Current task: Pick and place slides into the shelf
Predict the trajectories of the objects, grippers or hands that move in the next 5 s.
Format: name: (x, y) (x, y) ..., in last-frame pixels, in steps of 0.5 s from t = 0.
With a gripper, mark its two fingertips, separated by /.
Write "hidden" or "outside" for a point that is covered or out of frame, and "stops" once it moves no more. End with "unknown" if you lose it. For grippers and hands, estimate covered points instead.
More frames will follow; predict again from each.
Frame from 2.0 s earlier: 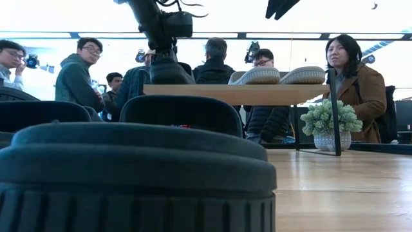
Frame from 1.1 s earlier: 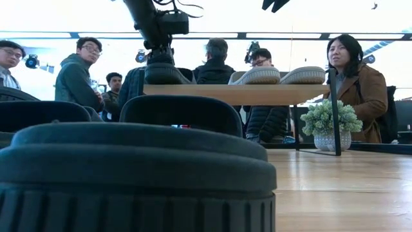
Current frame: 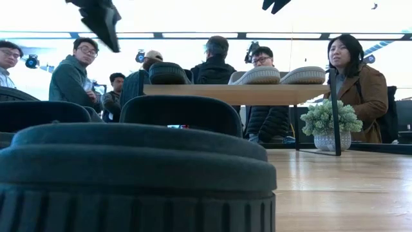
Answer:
black slide: (35, 112) (35, 112) (35, 112) (36, 112) (35, 107) (76, 70) (147, 12) (197, 20) (213, 51) (211, 66) (209, 70)
robot's left gripper: (120, 52)/(116, 51) (81, 84)/(72, 85) (80, 102)/(70, 105) (81, 122)/(78, 125) (79, 121)/(79, 121) (83, 80)/(83, 80) outside (192, 12)/(192, 12) (209, 43)/(209, 43) (205, 60)/(205, 60) (204, 68)/(204, 68)
robot's right gripper: (264, 11)/(271, 14) (264, 13)/(271, 16) (264, 13)/(271, 16) (264, 13)/(271, 16) (264, 13)/(271, 16) (264, 13)/(271, 16) (264, 13)/(271, 16) (269, 5)/(278, 9) outside/(287, 1) outside/(286, 3) (276, 3)/(286, 6)

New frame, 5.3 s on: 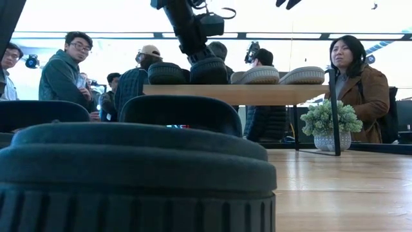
black slide: (209, 71) (210, 72) (211, 73) (212, 73) (212, 73) (212, 73) (214, 73) (217, 73) stops
beige slide: (256, 76) (256, 76) (256, 76) (256, 76) (256, 76) (256, 76) (259, 75) (262, 73) (265, 70) stops
beige slide: (302, 76) (302, 76) (302, 76) (302, 76) (302, 76) (302, 76) (305, 76) (307, 75) (311, 75) stops
wooden shelf with black legs: (239, 100) (239, 100) (239, 100) (239, 100) (239, 100) (239, 100) (242, 100) (245, 100) (248, 99) stops
robot's left gripper: (205, 69)/(205, 70) (200, 62)/(204, 70) (199, 53)/(204, 61) (200, 59)/(205, 65) (199, 63)/(204, 68) (199, 66)/(204, 71) (199, 68)/(204, 73) (212, 50)/(218, 50) (219, 56)/(224, 56) (217, 77)/(220, 77) (216, 78)/(219, 78)
robot's right gripper: (277, 7)/(286, 10) (276, 7)/(284, 9) (264, 24)/(268, 23) (246, 57)/(246, 53) (247, 77)/(246, 71) (247, 84)/(246, 80) (250, 86)/(250, 86) (252, 86)/(252, 85) (254, 82)/(254, 81) stops

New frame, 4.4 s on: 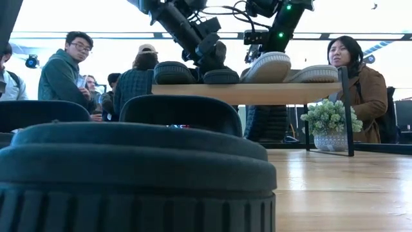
beige slide: (313, 74) (314, 73) (314, 73) (314, 73) (314, 72) (314, 72) (314, 72) (314, 72) (314, 72) (314, 72) (324, 70)
robot's left gripper: (218, 76)/(221, 76) (215, 78)/(218, 78) (216, 71)/(218, 70) (214, 63)/(216, 62) (210, 47)/(212, 45) (178, 74)/(180, 73) (178, 71)/(180, 70) (180, 69)/(182, 68) (188, 47)/(190, 46) (206, 57)/(208, 57) (207, 62)/(210, 61)
robot's right gripper: (256, 82)/(256, 81) (256, 80)/(256, 79) (256, 84)/(256, 82) (254, 74)/(254, 72) (255, 54)/(255, 54) (233, 53)/(233, 54) (218, 70)/(218, 71) (220, 71)/(220, 72) (214, 32)/(215, 32) (224, 70)/(225, 70) (213, 84)/(214, 84)

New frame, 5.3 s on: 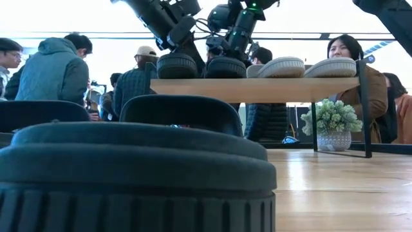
robot's left gripper: (202, 65)/(204, 65) (195, 68)/(197, 68) (187, 75)/(190, 75) (183, 75)/(185, 75) (185, 70)/(188, 71) (182, 54)/(184, 53) (176, 51)/(178, 49) (176, 48)/(178, 47) (166, 49)/(166, 48) (120, 45)/(117, 44) (88, 60)/(84, 57)
robot's right gripper: (219, 86)/(220, 86) (217, 64)/(217, 64) (205, 71)/(205, 72) (213, 82)/(213, 82) (207, 67)/(207, 67) (227, 49)/(227, 50) (276, 61)/(276, 62) (283, 74)/(283, 75) (272, 32)/(273, 34) (287, 12)/(283, 19) (273, 63)/(264, 66)

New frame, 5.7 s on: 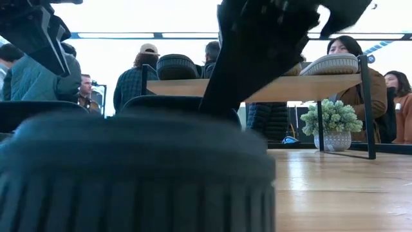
black slide: (140, 166) (254, 111) (239, 101) (276, 121) (313, 140) (319, 116) (315, 142) stops
black slide: (29, 148) (29, 148) (29, 148) (29, 148) (29, 148) (29, 148) (29, 148) (29, 148) (31, 148) (37, 146) (42, 139)
robot's left gripper: (65, 75)/(60, 72) (64, 76)/(60, 75) (67, 75)/(63, 74) (68, 75)/(63, 74) (67, 75)/(63, 74) (63, 57)/(57, 51) (54, 70)/(47, 66) (46, 53)/(37, 44) (12, 98)/outside (35, 123)/(31, 129) (51, 118)/(51, 118)
robot's right gripper: (203, 117)/(206, 111) (189, 134)/(196, 123) (200, 123)/(201, 123) (287, 112)/(287, 111) (296, 134)/(299, 124) (289, 110)/(295, 95) (293, 119)/(298, 105) (291, 103)/(293, 90) (307, 87)/(305, 76) (306, 85)/(306, 75) (287, 42)/(292, 40)

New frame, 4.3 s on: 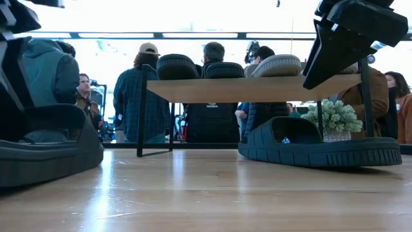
black slide: (315, 145) (315, 145) (315, 145) (315, 145) (315, 145) (315, 145) (315, 145) (315, 145) (290, 142) (266, 143) (261, 144)
black slide: (32, 148) (40, 142) (63, 127) (114, 125) (176, 135) (185, 142) (185, 142) (185, 142) (185, 142) (185, 142) (189, 143)
robot's left gripper: (21, 121)/(12, 128) (48, 121)/(48, 122) (82, 97)/(82, 97) (185, 107)/(185, 107) (198, 116)/(199, 118) (196, 114)/(200, 129) (136, 90)/(131, 92) (106, 99)/(103, 98) (91, 105)/(89, 104) (92, 109)/(90, 110) (114, 147)/(115, 149)
robot's right gripper: (307, 87)/(306, 77) (296, 62)/(298, 56) (299, 18)/(308, 18) (305, 9)/(314, 12) (308, 11)/(317, 14) (315, 17)/(323, 19) outside outside (368, 163)/(368, 163) (295, 154)/(295, 154) (275, 126)/(275, 126)

